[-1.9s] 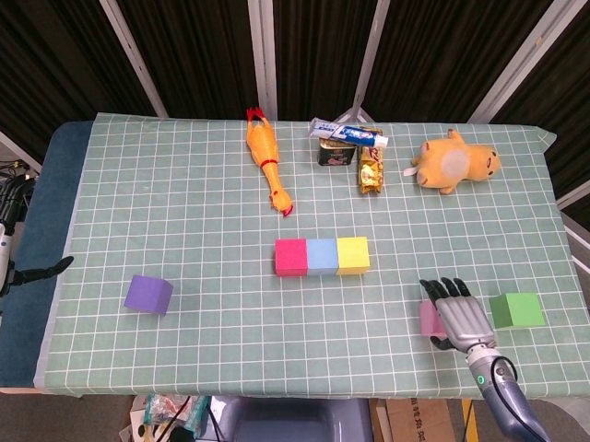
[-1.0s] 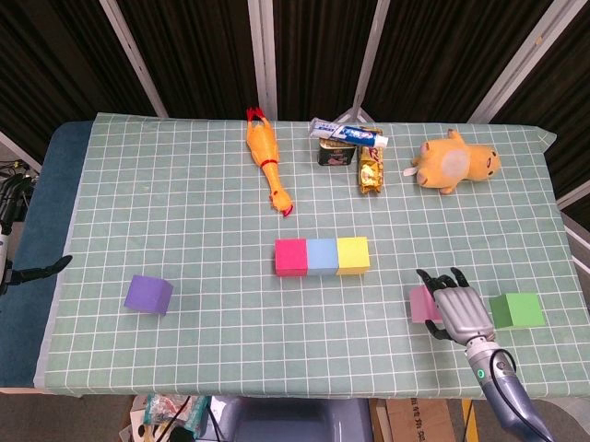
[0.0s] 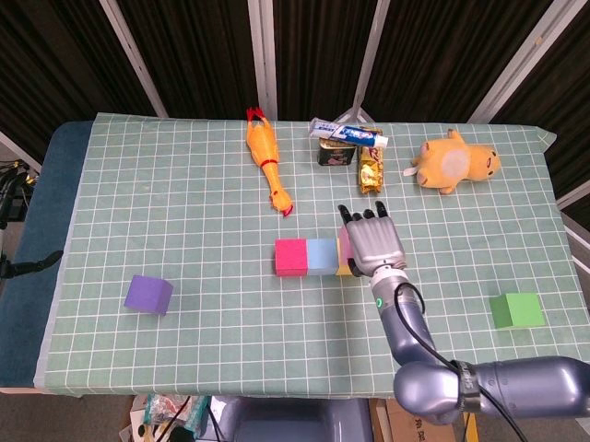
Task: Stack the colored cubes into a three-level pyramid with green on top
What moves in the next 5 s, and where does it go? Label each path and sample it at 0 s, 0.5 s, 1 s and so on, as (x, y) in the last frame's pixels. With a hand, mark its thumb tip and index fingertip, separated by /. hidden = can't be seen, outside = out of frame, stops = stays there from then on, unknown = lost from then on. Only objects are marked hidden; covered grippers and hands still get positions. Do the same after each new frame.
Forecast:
pink cube: (357, 246) (336, 246) (337, 246) (338, 247) stops
right robot hand: (350, 260)/(339, 206) (325, 262)/(316, 209) (326, 263)/(318, 210) (328, 263)/(320, 212) stops

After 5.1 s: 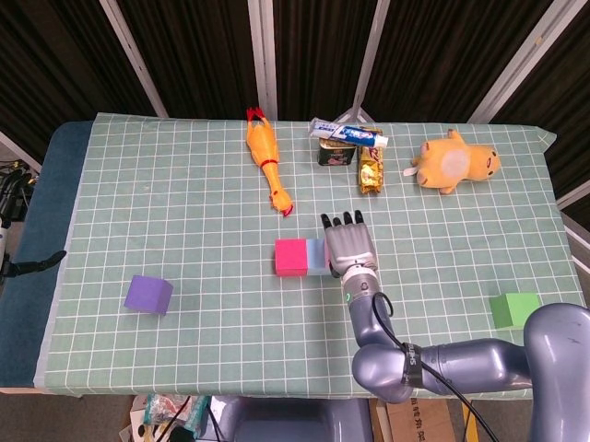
purple cube: (148, 295) (148, 295) (148, 295) (148, 295) (148, 295) (148, 295) (148, 295) (148, 295) (152, 289) (171, 267) (210, 240)
left robot hand: (65, 252)/(29, 173) (65, 252)/(28, 173) (65, 252)/(28, 173) (67, 254)/(32, 177) (86, 264)/(63, 191) (112, 284)/(107, 216) (130, 311)/(151, 250) (133, 314)/(160, 258) (141, 306)/(166, 256) (161, 282)/(182, 233) (202, 254)/(220, 201)
right robot hand: (331, 265)/(324, 215) (332, 268)/(324, 217) (333, 270)/(323, 218) (388, 262)/(384, 203) (458, 274)/(471, 215) (485, 279)/(504, 222) (485, 276)/(506, 219) (484, 275)/(507, 218) (483, 274)/(506, 217) (483, 272)/(508, 215) (485, 270)/(511, 214)

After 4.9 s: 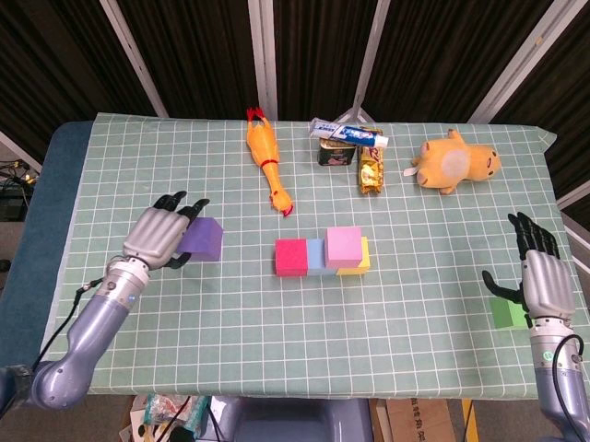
purple cube: (199, 239) (255, 240) (270, 242) (287, 244) (298, 247) (303, 248) (308, 248) stops
left robot hand: (190, 254)/(208, 201) (248, 254)/(267, 200) (267, 259)/(283, 204) (284, 261)/(300, 206) (296, 263)/(312, 209) (301, 264)/(317, 211) (305, 264)/(321, 211) (308, 264)/(324, 210) stops

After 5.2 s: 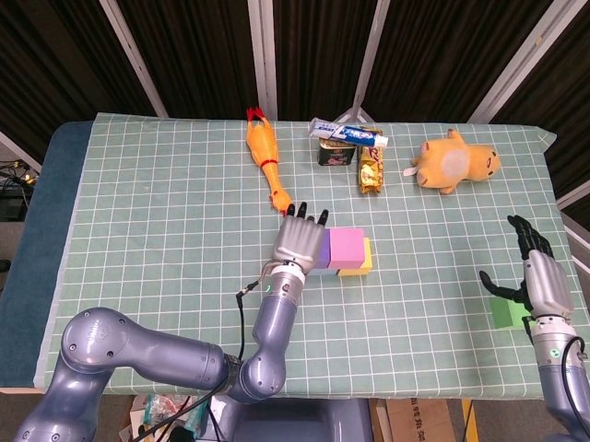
left robot hand: (309, 265)/(326, 210) (309, 265)/(327, 211) (305, 267)/(324, 210) (292, 264)/(312, 204) (285, 261)/(306, 199) (294, 262)/(314, 201) (296, 263)/(318, 203) (288, 262)/(311, 201) (256, 253)/(276, 187) (218, 261)/(234, 197) (212, 286)/(231, 227)

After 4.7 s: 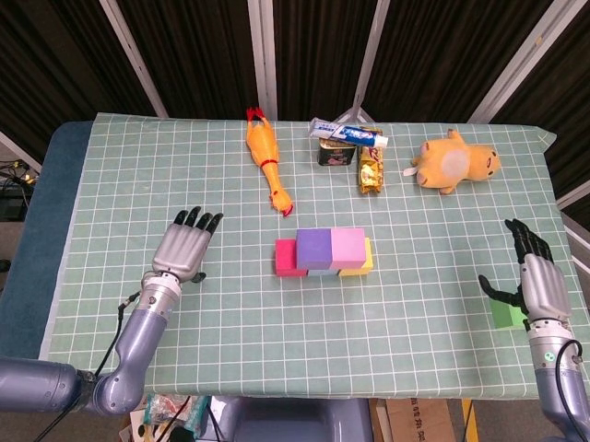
left robot hand: (205, 275)/(221, 215) (218, 296)/(239, 238) (237, 304)/(259, 249) (251, 305)/(273, 250) (255, 305)/(277, 250) (239, 293)/(259, 234) (198, 271)/(207, 201) (162, 267)/(161, 191) (153, 267)/(150, 191) (149, 264)/(145, 188) (140, 268)/(133, 192)
right robot hand: (479, 275)/(505, 220) (479, 275)/(505, 220) (479, 275)/(505, 220) (479, 275)/(505, 220) (479, 275)/(504, 221) (481, 277)/(506, 222) (492, 305)/(506, 249) (500, 328)/(501, 271) (507, 329)/(504, 274) (512, 331)/(508, 278) (513, 332)/(511, 280)

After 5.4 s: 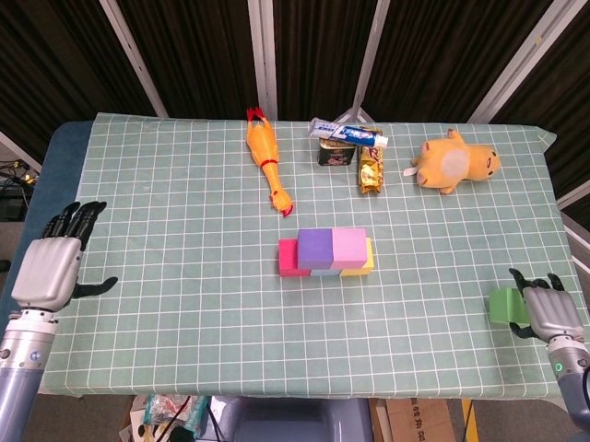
green cube: (516, 306) (484, 277) (425, 241) (365, 243) (348, 241) (338, 236) (336, 236) (337, 237) stops
left robot hand: (117, 278)/(106, 203) (95, 282)/(81, 209) (86, 276)/(71, 200) (82, 266)/(63, 191) (79, 264)/(60, 188) (79, 263)/(59, 188) (80, 263)/(60, 188) stops
right robot hand: (511, 323)/(510, 269) (482, 298)/(479, 236) (426, 263)/(415, 198) (365, 264)/(349, 203) (344, 260)/(336, 199) (333, 254)/(331, 193) stops

